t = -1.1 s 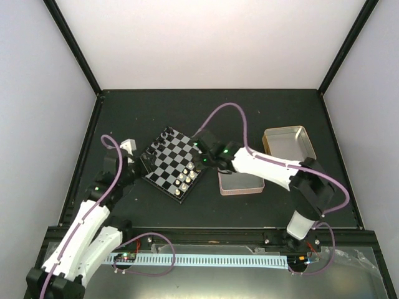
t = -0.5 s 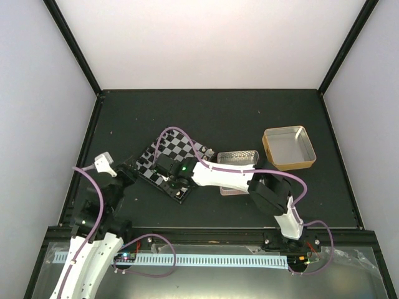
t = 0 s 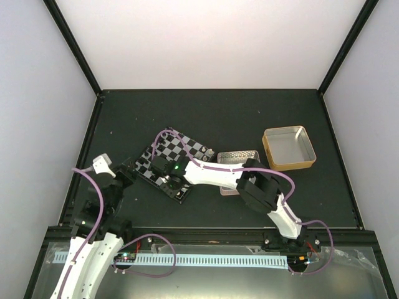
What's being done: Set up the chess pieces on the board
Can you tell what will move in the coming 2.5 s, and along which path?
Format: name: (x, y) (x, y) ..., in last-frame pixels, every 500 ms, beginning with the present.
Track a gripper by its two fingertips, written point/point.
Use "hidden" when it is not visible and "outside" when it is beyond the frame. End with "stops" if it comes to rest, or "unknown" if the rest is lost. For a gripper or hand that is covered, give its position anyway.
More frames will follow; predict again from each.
robot's left gripper: (119, 166)/(131, 159) (118, 167)/(131, 159) (120, 167)/(137, 159) (133, 164)/(153, 160) (123, 155)/(145, 158) (111, 158)/(136, 163)
robot's right gripper: (171, 188)/(172, 188) (171, 189)/(174, 185) (170, 169)/(177, 164) (221, 153)/(238, 151) (269, 155)/(295, 158) (303, 155)/(329, 162)

